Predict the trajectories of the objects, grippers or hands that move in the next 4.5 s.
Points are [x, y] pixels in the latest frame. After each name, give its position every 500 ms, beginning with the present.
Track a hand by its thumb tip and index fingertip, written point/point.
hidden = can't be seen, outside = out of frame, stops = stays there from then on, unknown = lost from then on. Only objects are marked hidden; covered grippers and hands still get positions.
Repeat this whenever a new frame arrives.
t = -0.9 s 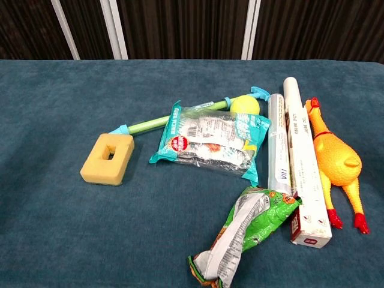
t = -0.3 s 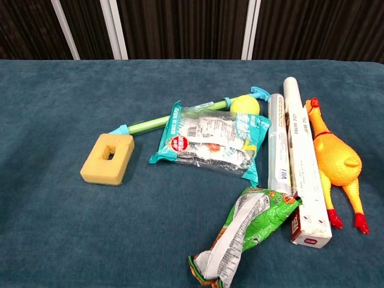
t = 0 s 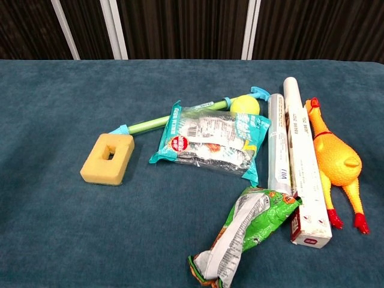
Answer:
green snack bag: [243, 232] [243, 232] [243, 232] [243, 232] [243, 232] [243, 232] [241, 230] [239, 222] [247, 131] [316, 24]
five-fingered robot hand: outside outside [366, 174]/[304, 88] [323, 230]/[240, 154] [299, 268]/[200, 206] [264, 266]/[178, 218] [256, 255]/[199, 228] [251, 244]/[213, 227] [243, 142]/[228, 118] outside

